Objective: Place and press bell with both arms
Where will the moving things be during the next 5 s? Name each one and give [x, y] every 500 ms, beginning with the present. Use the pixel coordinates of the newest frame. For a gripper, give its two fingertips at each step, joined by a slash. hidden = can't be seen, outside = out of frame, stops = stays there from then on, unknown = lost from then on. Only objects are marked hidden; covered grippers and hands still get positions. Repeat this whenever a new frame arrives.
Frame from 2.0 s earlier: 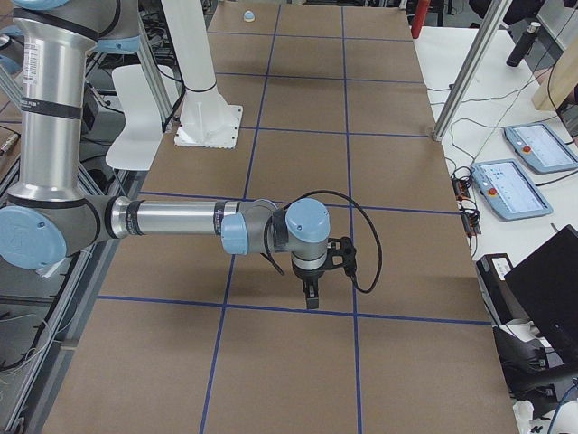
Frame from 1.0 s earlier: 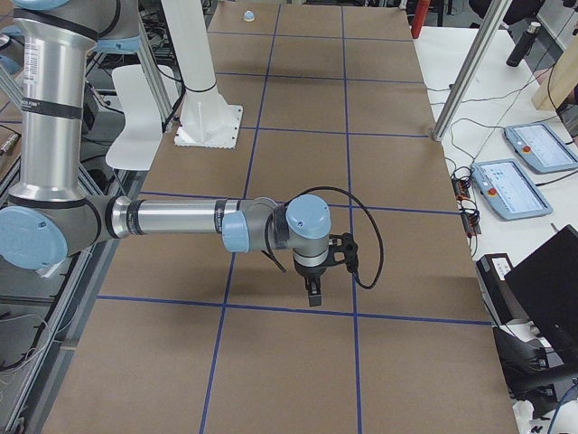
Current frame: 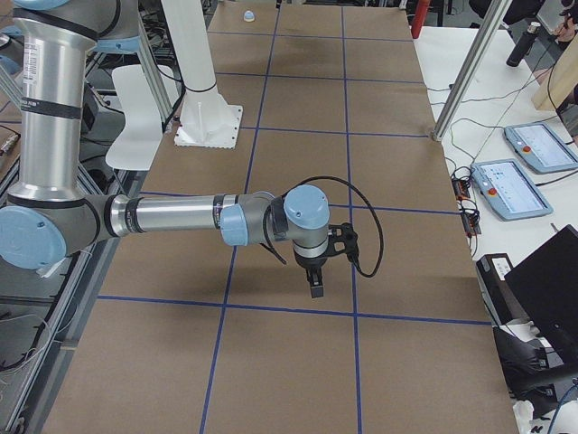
robot's left gripper: [271, 3]/[269, 11] [254, 3]/[251, 10] [247, 5]/[245, 11] [245, 10]/[244, 15] [246, 12]/[246, 17] stops
robot's right gripper: [311, 259]/[317, 290] [310, 255]/[316, 285] [310, 251]/[316, 281] [310, 246]/[317, 276] [310, 245]/[318, 275] [310, 246]/[318, 276] [309, 247]/[316, 277] [308, 248]/[315, 278] [306, 250]/[312, 280] [302, 249]/[308, 279] [300, 248]/[307, 278]

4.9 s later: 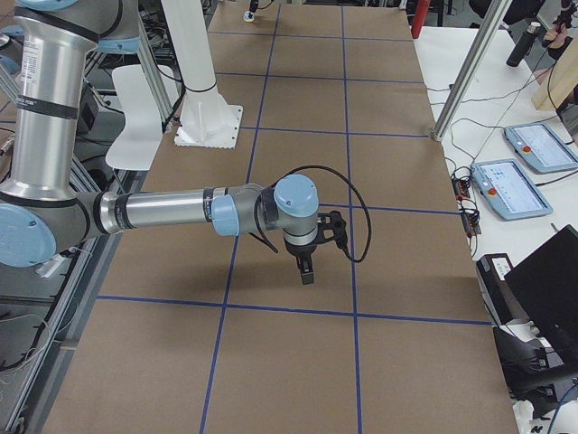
small blue bell: [248, 16] [252, 18] [261, 17] [277, 13] [288, 37] [298, 64] [308, 91] [309, 109] [308, 124] [308, 129] [308, 129]
robot's left gripper: [245, 16]/[245, 19] [247, 18]/[248, 20] [257, 18]/[257, 19] [274, 13]/[275, 15] [293, 26]/[295, 29] [300, 55]/[303, 60] [305, 89]/[308, 96] [307, 115]/[310, 123] [305, 123]/[307, 131] stops
robot's right gripper: [300, 248]/[307, 278] [300, 249]/[306, 279] [296, 250]/[302, 280] [295, 252]/[300, 282] [294, 254]/[299, 284] stops

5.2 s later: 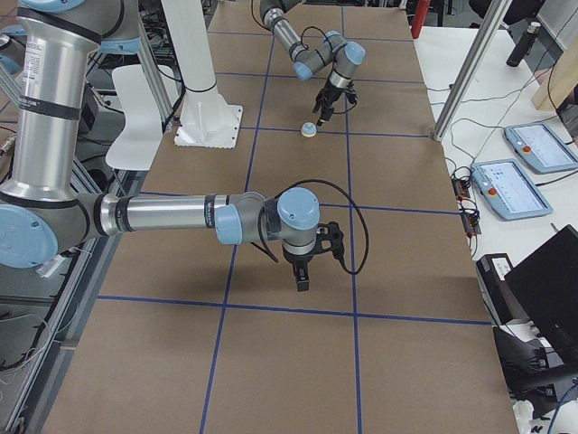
robot's left gripper: [311, 115]/[315, 126] [326, 89]/[330, 97] [332, 57]/[332, 64] [328, 31]/[326, 38] [323, 23]/[321, 31] [321, 22]/[319, 29] [320, 20]/[319, 29] [320, 20]/[318, 28] [318, 19]/[316, 27] [315, 14]/[312, 22] [311, 2]/[306, 10]
robot's right gripper: [298, 253]/[303, 283] [327, 207]/[332, 234] [330, 151]/[330, 171] [308, 131]/[307, 133] [305, 124]/[305, 124] [306, 121]/[306, 121] [307, 123]/[307, 123] [308, 125]/[308, 125] [315, 121]/[315, 121] [322, 154]/[322, 154] [319, 213]/[320, 222]

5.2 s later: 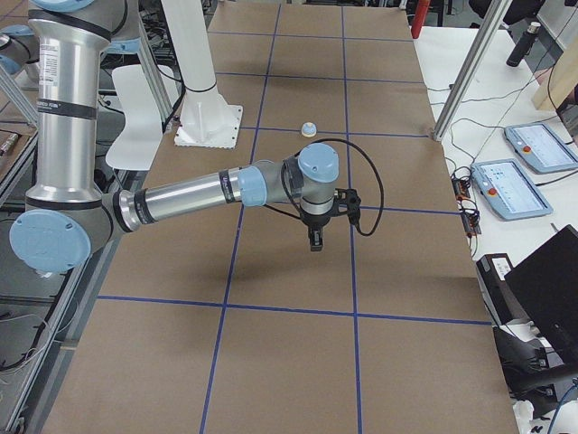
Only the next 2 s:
robot's right gripper: [313, 231]/[315, 247] [301, 249]/[303, 279] stops

